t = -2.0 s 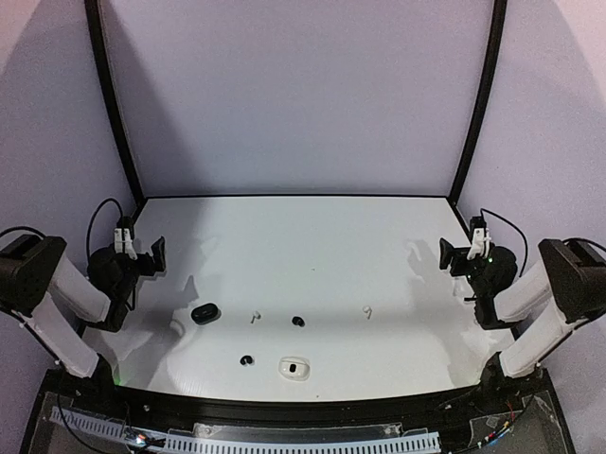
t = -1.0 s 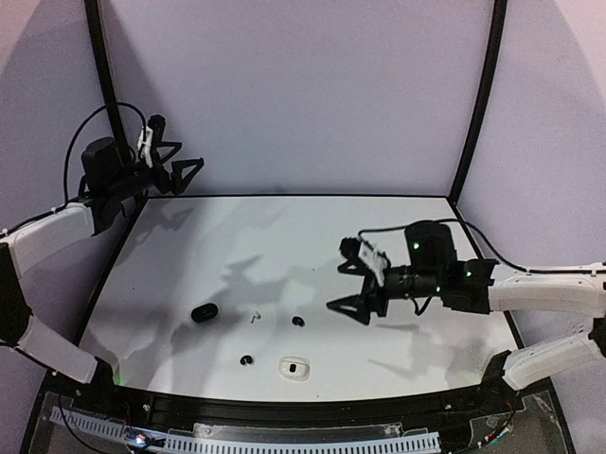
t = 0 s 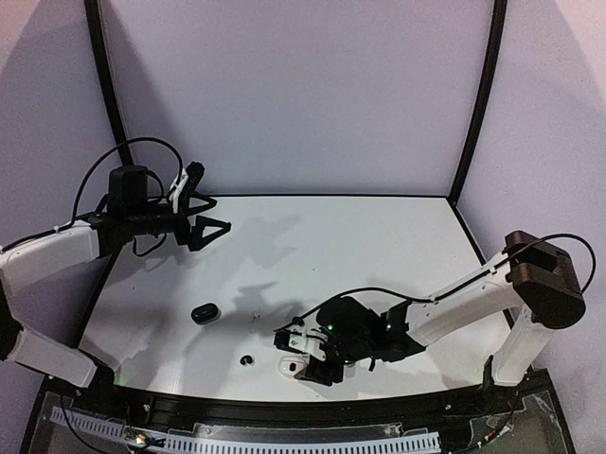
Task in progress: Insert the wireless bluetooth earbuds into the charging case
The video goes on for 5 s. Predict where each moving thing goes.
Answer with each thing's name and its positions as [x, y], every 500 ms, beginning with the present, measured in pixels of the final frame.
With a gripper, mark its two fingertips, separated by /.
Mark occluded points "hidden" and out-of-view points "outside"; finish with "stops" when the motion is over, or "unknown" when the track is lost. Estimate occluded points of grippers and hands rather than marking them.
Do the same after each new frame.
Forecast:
white charging case: [294, 368] [290, 365] [276, 237] [269, 209] [265, 196] [260, 183] [258, 185] [255, 190] [253, 193] stops
left gripper: [230, 226]/[217, 201] [231, 224]/[216, 201] [234, 214]/[228, 199] [240, 205]/[236, 192] [245, 199]/[242, 189] [250, 193]/[248, 186] [250, 196]/[247, 187] [251, 200]/[246, 190] stops
right gripper: [294, 376]/[281, 346] [290, 376]/[282, 351] [274, 245]/[275, 226] [267, 220]/[271, 199] [263, 209]/[269, 185] [258, 197]/[266, 172] [257, 199]/[267, 166] [256, 204]/[269, 160] [254, 200]/[262, 172] [254, 198]/[257, 180] [254, 198]/[256, 182]

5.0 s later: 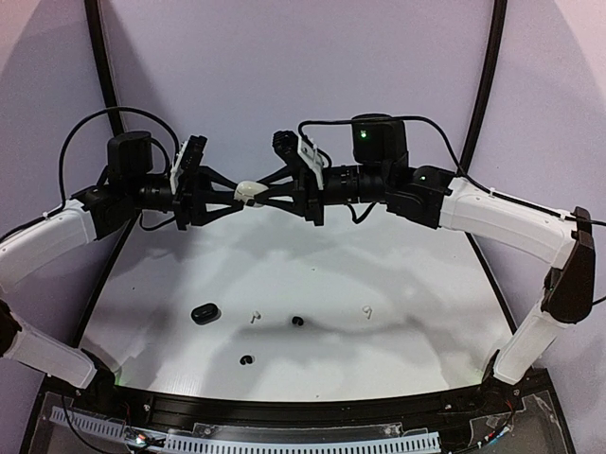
right gripper: [254, 198]/[256, 183] [253, 196]/[255, 180] [251, 195]/[253, 180] [247, 195]/[254, 168] [244, 194]/[254, 162] [246, 193]/[255, 162] [246, 193]/[256, 164] [247, 195]/[257, 167] [255, 181]/[267, 155] [267, 162]/[281, 135] [269, 163]/[281, 132]

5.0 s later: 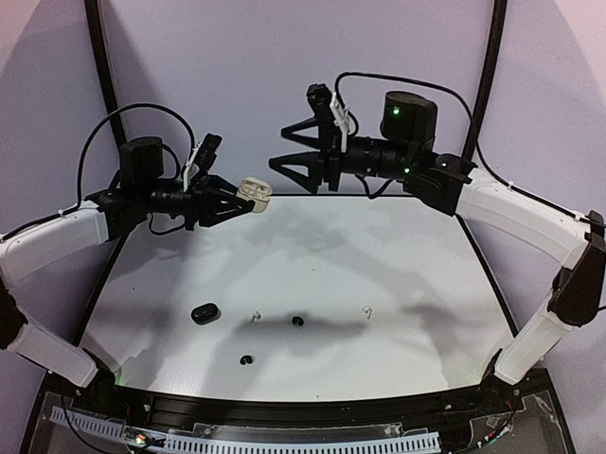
white charging case: [255, 194] [253, 194] [252, 194] [253, 192] [254, 189] [259, 181] stops
right gripper: [269, 163]/[281, 131] [257, 185]/[264, 161] [256, 187]/[260, 173] [257, 185]/[260, 174] [258, 180]/[260, 172] [262, 173]/[263, 164] stops

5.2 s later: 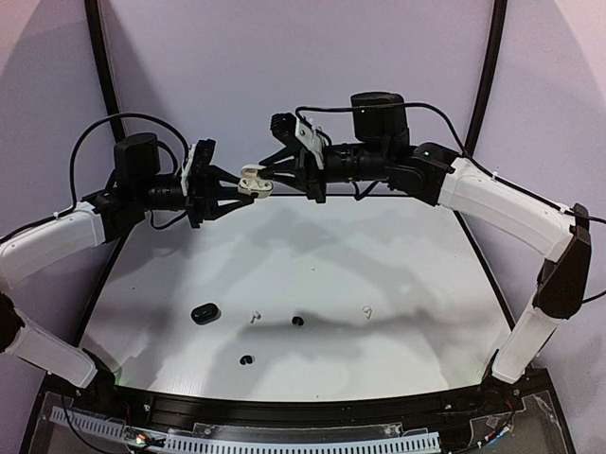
white charging case: [255, 182] [255, 190] [255, 199] [256, 217] [256, 255] [251, 261] [251, 259] [251, 259] [251, 258] [251, 257] [250, 243]
white earbud: [367, 311] [367, 311] [367, 311] [367, 311] [367, 311] [367, 311] [367, 311] [367, 311] [365, 309] [360, 304] [311, 237]
left gripper: [255, 198]/[246, 184] [255, 206]/[246, 192] [255, 214]/[245, 201] [256, 233]/[245, 220] [258, 270]/[246, 257] [256, 277]/[243, 265] [256, 276]/[243, 263] [256, 274]/[243, 262] [256, 273]/[243, 261] [256, 273]/[243, 260] [256, 258]/[242, 249]
right gripper: [259, 173]/[259, 164] [265, 167]/[268, 154] [272, 162]/[276, 144] [298, 183]/[308, 170] [358, 254]/[382, 260] [357, 300]/[381, 302] [360, 310]/[375, 311] [361, 310]/[372, 311] [359, 306]/[368, 306] [354, 300]/[363, 299] [307, 232]/[312, 229]

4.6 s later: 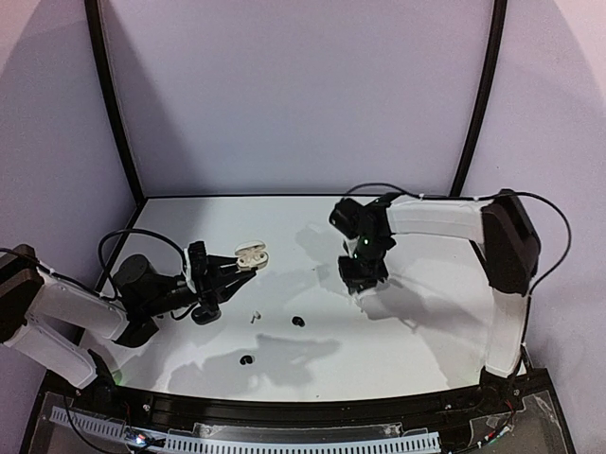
white charging case: [251, 256] [249, 238] [248, 232] [248, 230] [248, 230] [248, 230] [247, 229] stops
white earbud: [357, 299] [293, 213] [258, 211] [253, 218] [254, 219] [253, 221] [252, 221] [250, 221] [249, 221] stops
left gripper: [256, 271]/[243, 260] [256, 253]/[242, 244] [255, 247]/[241, 239] [255, 244]/[241, 236] [255, 243]/[241, 236] stops
right gripper: [350, 294]/[360, 292] [290, 207]/[293, 203] [256, 206]/[259, 200] [250, 216]/[255, 207] [251, 218]/[256, 209] [252, 221]/[257, 211] [250, 221]/[255, 212] [248, 221]/[253, 211] [248, 220]/[253, 211] [246, 218]/[251, 210] [243, 218]/[250, 210]

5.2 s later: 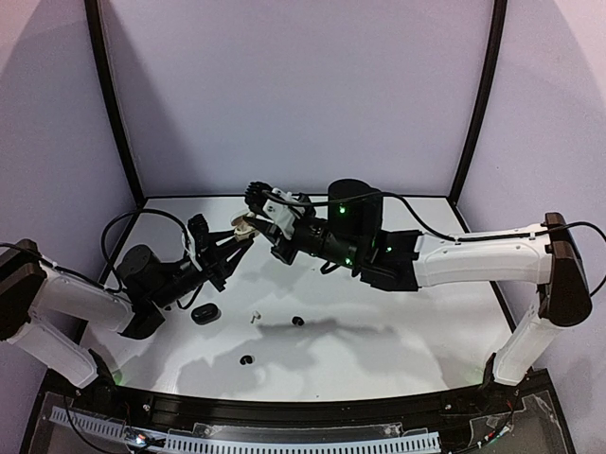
white charging case: [245, 225] [245, 225] [244, 225] [244, 225] [244, 224] [231, 210] [199, 196] [179, 197] stops
white earbud: [244, 220] [245, 221] [245, 222] hidden hidden [237, 208] [205, 193] [185, 194] [186, 198] stops
left gripper: [253, 239]/[239, 232] [253, 239]/[239, 232] [253, 239]/[239, 232] [252, 239]/[238, 231] [252, 238]/[238, 231] [238, 222]/[224, 218] [208, 207]/[194, 207] [189, 208]/[175, 210] [190, 211]/[176, 213] stops
right gripper: [242, 218]/[249, 210] [243, 219]/[249, 210] [244, 220]/[250, 211] [241, 217]/[252, 203] [240, 212]/[256, 193] [292, 139]/[314, 132] [283, 210]/[303, 212] [251, 280]/[276, 284] [245, 308]/[267, 307] [251, 320]/[268, 314] [257, 330]/[268, 320]

